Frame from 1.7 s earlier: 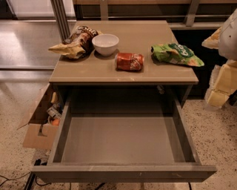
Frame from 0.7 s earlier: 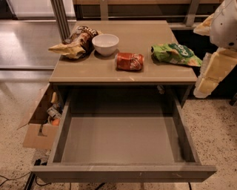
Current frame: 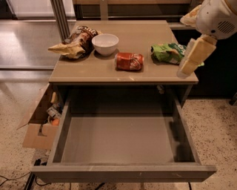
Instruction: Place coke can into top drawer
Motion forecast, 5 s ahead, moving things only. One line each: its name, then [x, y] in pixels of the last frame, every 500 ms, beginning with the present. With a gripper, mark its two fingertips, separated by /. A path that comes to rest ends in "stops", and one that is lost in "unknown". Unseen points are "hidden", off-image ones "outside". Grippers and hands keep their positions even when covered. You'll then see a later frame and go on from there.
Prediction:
robot gripper: [181, 75]/[181, 21] [173, 72]/[173, 22] [157, 68]/[159, 21] [140, 65]/[143, 22] [132, 67]/[137, 28] [129, 70]/[134, 35] [129, 73]/[133, 40] [127, 75]/[132, 44] [126, 73]/[130, 49] [125, 71]/[129, 54] [125, 71]/[129, 55]

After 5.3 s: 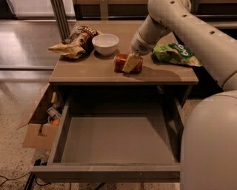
red coke can: [128, 63] [131, 62] [140, 59] [148, 63] [155, 79] [158, 94] [154, 100] [145, 112] [137, 118] [131, 120] [125, 124]
robot gripper: [125, 71]/[129, 55] [128, 70]/[132, 54] [137, 68]/[141, 50] [144, 73]/[148, 53] [150, 89]/[154, 67] [153, 104]/[156, 81] [149, 110]/[151, 88] [140, 121]/[144, 100] [133, 128]/[137, 108] [126, 130]/[130, 110] [121, 132]/[125, 114]

